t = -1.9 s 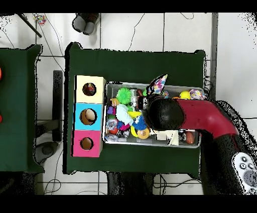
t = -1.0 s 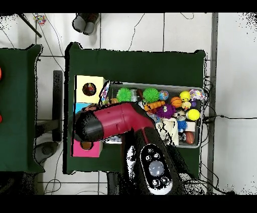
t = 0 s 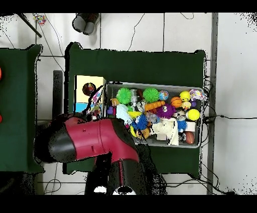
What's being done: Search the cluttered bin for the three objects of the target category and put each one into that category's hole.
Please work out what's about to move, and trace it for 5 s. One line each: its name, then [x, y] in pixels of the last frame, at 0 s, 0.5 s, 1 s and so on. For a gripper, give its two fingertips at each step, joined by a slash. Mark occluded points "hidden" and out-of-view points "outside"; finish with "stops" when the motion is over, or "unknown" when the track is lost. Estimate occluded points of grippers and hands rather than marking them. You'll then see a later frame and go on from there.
gripper: [90, 113]/[90, 113] [83, 103]/[83, 103] [79, 88]/[79, 88] [87, 76]/[87, 76] [109, 74]/[109, 74] [115, 74]/[115, 74] [97, 71]/[97, 71] [93, 68]/[93, 68] [102, 67]/[102, 67] [106, 77]/[106, 77] [102, 91]/[102, 91]

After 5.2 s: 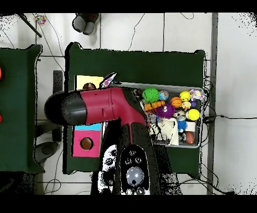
gripper: [99, 96]/[99, 96] [96, 99]/[96, 99] [102, 95]/[102, 95] [105, 85]/[105, 85] [97, 75]/[97, 75] [91, 69]/[91, 69] [102, 65]/[102, 65] [106, 66]/[106, 66] [100, 67]/[100, 67] [101, 68]/[101, 68] [114, 70]/[114, 70]

